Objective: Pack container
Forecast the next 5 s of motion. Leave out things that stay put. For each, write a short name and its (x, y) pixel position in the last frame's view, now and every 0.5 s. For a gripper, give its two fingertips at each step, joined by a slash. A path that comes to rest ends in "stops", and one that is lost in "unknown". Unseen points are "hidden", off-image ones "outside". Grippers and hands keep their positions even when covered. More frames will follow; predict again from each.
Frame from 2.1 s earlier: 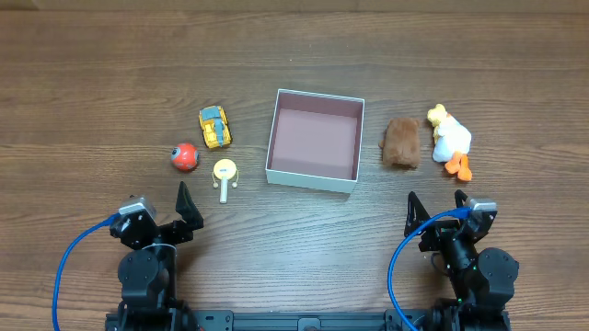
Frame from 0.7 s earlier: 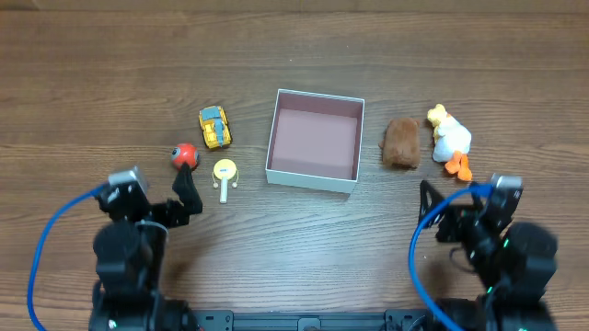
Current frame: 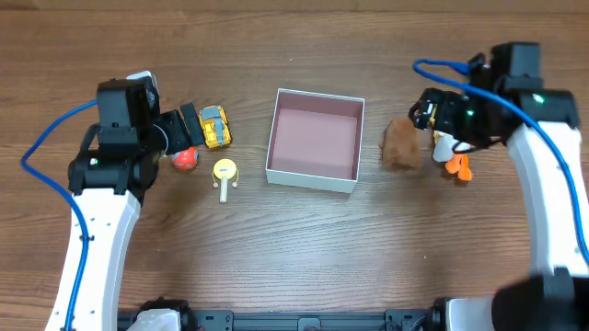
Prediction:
brown plush toy: (401, 143) (401, 143) (402, 144) (361, 131) (302, 117) (296, 137) (296, 143) stops
white plush duck: (451, 141) (451, 141) (451, 141) (451, 141) (451, 141) (451, 141) (451, 141) (451, 141) (451, 141) (442, 146) (367, 107)
robot's left gripper: (150, 134)/(196, 119) (159, 147)/(203, 132) (164, 154)/(207, 139) stops
robot's right gripper: (408, 117)/(450, 130) (383, 133)/(421, 143) (396, 144)/(408, 147) (372, 104)/(384, 107) (296, 122)/(307, 123) (283, 131)/(311, 133) (299, 119)/(333, 118) (449, 83)/(494, 104) (429, 126)/(469, 138) (442, 146)/(452, 149) (377, 98)/(387, 100)

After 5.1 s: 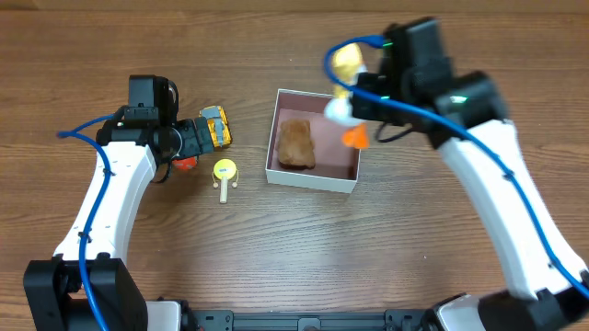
white plush duck: (349, 97) (325, 126) (327, 139) (327, 139) (327, 139) (327, 139) (327, 139) (327, 139) (327, 139) (327, 139) hidden
yellow toy truck: (214, 127) (214, 127) (214, 127) (214, 127) (214, 127) (214, 127) (214, 127) (214, 126) (211, 103) (278, 106) (324, 137)
robot's left gripper: (164, 154)/(207, 139) (164, 154)/(207, 139) (164, 154)/(207, 139) (177, 161)/(218, 146) (165, 118)/(210, 105) (198, 131)/(233, 122) (200, 140)/(231, 132) (206, 137)/(225, 133) (199, 117)/(219, 113) (268, 103)/(287, 112) (314, 136)/(318, 155)
robot's right gripper: (352, 97)/(362, 98) (324, 128)/(341, 129) (325, 95)/(374, 96) (474, 73)/(520, 102) (505, 85)/(543, 122) stops

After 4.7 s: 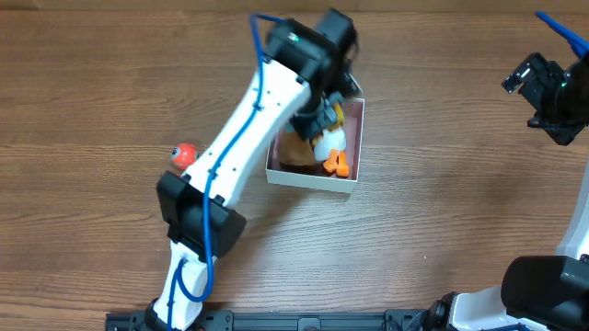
yellow toy truck: (323, 118) (324, 150) (325, 166) (324, 170) stops
red toy ball: (184, 156) (184, 156) (184, 156) (184, 156) (184, 156) (184, 156) (184, 156) (183, 164) (208, 162) (239, 158) (271, 153)
robot's left gripper: (300, 119)/(313, 136) (313, 145)/(316, 163) (312, 153)/(315, 173) (305, 119)/(322, 162) (186, 86)/(239, 110) (153, 148)/(199, 141) (162, 164)/(203, 153) (182, 162)/(187, 161) (211, 123)/(221, 123) (272, 134)/(286, 139) (272, 147)/(293, 155)

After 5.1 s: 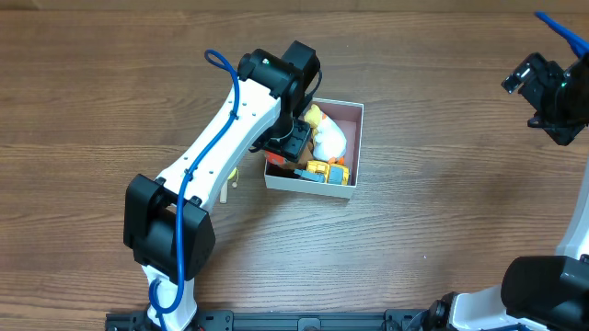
white plush duck: (328, 139) (328, 139) (326, 140) (318, 146) (318, 146) (318, 146) (323, 145) (328, 144) stops
yellow toy truck: (324, 173) (324, 173) (322, 175) (315, 183) (310, 182) (310, 182) (319, 181) (328, 179) stops
red toy ball: (277, 153) (280, 159) (279, 165) (263, 170) (267, 173) (267, 173) (276, 177) (285, 181) stops
yellow rattle drum: (225, 178) (225, 178) (225, 178) hidden (225, 178) (225, 178) (225, 178) (225, 178) (225, 178) (225, 178) (229, 157)
white box with pink interior: (314, 145) (314, 145) (312, 147) (303, 153) (303, 153) (303, 153) (309, 153) (316, 153) stops
robot's left gripper: (267, 150)/(294, 158) (261, 148)/(304, 161) (289, 157)/(289, 157) (282, 180)/(282, 180) (273, 136)/(300, 141) (213, 137)/(242, 136) (239, 176)/(249, 176) (223, 168)/(256, 170) (216, 166)/(249, 165) (221, 200)/(246, 199) (233, 201)/(237, 201)

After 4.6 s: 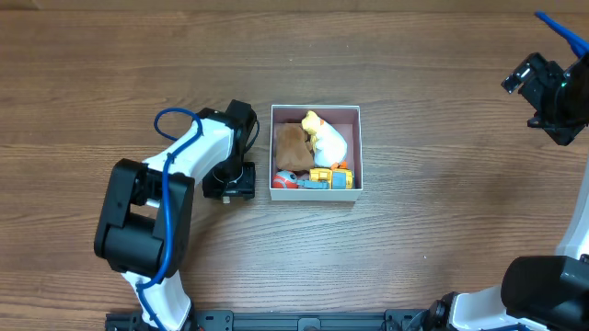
yellow rattle drum: (225, 178) (230, 151) (235, 124) (306, 110) hidden (313, 151) stops
robot's left gripper: (222, 201)/(245, 200) (233, 201)/(236, 201) (232, 154)/(235, 154) (300, 153)/(304, 154) (287, 154)/(315, 159) (136, 112)/(196, 96) (100, 117)/(161, 93) stops
robot's right gripper: (505, 85)/(542, 122) (505, 85)/(542, 122) (505, 85)/(542, 122) (505, 85)/(542, 122) (505, 85)/(542, 122) (505, 85)/(542, 122) (505, 85)/(542, 122) (448, 79)/(496, 104) (457, 119)/(519, 123) (424, 180)/(474, 180) (407, 204)/(452, 204)

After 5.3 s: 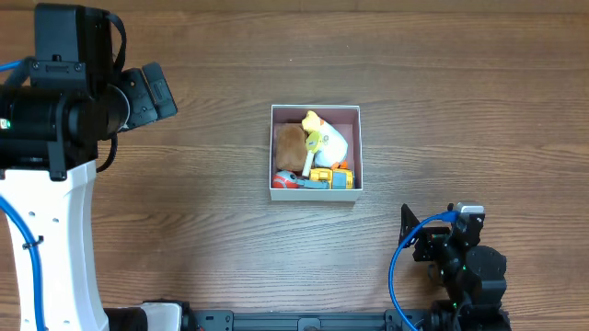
robot's left gripper: (101, 117)/(161, 93) (101, 117)/(161, 93) (101, 117)/(161, 93) (86, 149)/(145, 123) (132, 201)/(177, 182) (142, 209)/(184, 192) stops

